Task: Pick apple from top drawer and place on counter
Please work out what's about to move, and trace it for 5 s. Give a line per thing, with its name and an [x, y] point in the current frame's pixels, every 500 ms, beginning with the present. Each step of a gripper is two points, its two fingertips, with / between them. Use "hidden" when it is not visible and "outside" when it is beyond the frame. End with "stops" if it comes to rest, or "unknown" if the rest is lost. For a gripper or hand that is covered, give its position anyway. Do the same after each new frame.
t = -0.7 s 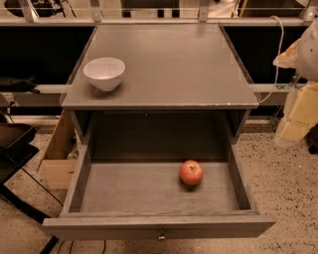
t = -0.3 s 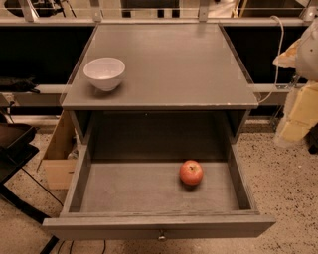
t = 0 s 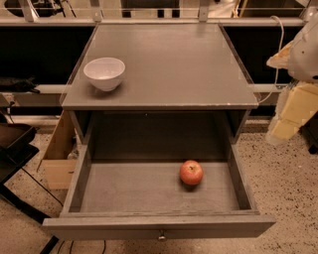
red apple: [191, 173] [191, 173] [191, 173] [191, 173] [191, 173] [191, 173] [191, 173] [191, 174] [190, 168] [185, 150] [175, 112]
robot gripper: [272, 141]/[267, 63] [240, 173]/[239, 106] [219, 184]/[221, 125] [205, 183]/[210, 129] [194, 186]/[199, 137] [185, 191]/[187, 146] [180, 187]/[182, 154] [179, 182]/[181, 159] [178, 176]/[179, 154] [173, 158]/[173, 135] [161, 121]/[160, 97]

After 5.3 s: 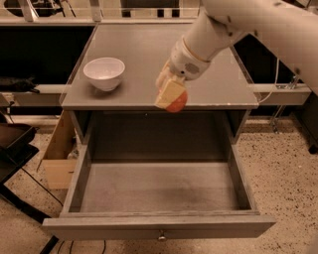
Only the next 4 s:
red apple: [173, 98] [170, 90] [171, 73] [172, 61] [173, 70] [175, 78] stops
robot gripper: [158, 105]/[158, 84] [157, 95]/[154, 78] [158, 77]/[156, 61] [159, 64]/[157, 47] [161, 73]/[159, 56] [164, 80]/[163, 64] [164, 81]/[164, 64] [165, 82]/[166, 65] [165, 87]/[167, 59]

